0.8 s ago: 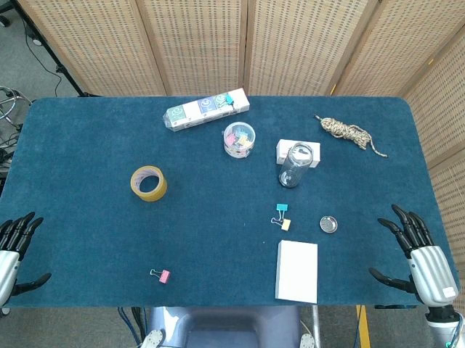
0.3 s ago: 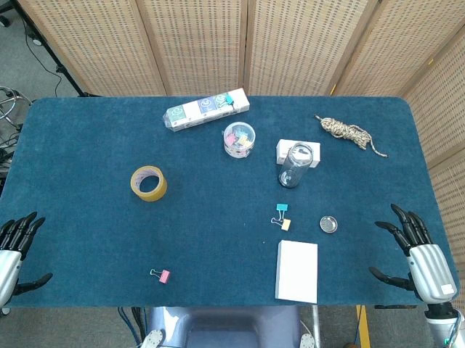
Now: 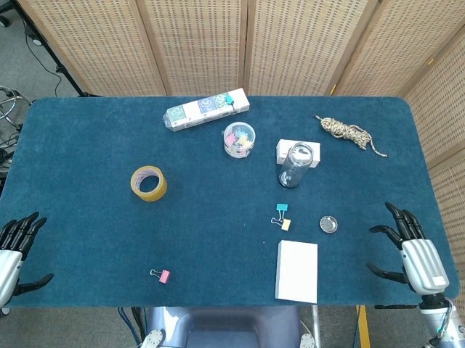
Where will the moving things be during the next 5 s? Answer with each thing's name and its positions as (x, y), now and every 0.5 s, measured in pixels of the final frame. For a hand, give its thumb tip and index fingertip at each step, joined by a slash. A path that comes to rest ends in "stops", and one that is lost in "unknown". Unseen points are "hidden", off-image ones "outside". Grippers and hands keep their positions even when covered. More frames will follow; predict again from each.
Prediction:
round metal tea strainer: (328, 224) (328, 224) (328, 224) (328, 224) (328, 224) (328, 224) (328, 224) (328, 224) (327, 223) (331, 218) (346, 191)
left robot hand: (53, 275)/(46, 219) (46, 276)/(36, 218) (43, 277)/(32, 218) (42, 276)/(31, 218) (41, 276)/(29, 217) stops
right robot hand: (367, 264)/(370, 230) (354, 241)/(354, 221) (340, 229)/(338, 216) (329, 228)/(327, 216) (325, 228)/(323, 218) (325, 227)/(323, 219) (325, 226)/(324, 220) (325, 226)/(325, 220) (326, 226)/(326, 220) (332, 220)/(332, 215) (346, 193)/(347, 187)

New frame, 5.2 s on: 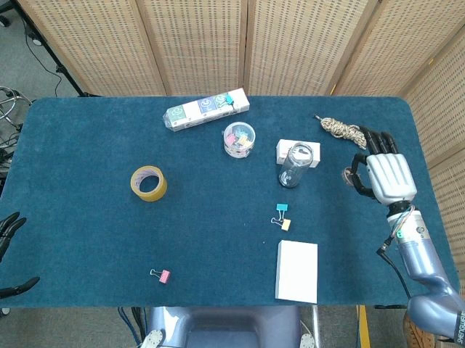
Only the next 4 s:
round metal tea strainer: (352, 176) (331, 147) (312, 148) (309, 149) (305, 151) (302, 153) stops
right robot hand: (352, 178)/(353, 172) (331, 149)/(332, 143) (313, 148)/(313, 142) (310, 150)/(309, 143) (306, 152)/(305, 145) (303, 154)/(299, 141) (305, 153)/(299, 133) (337, 165)/(332, 132) (383, 194)/(384, 151)

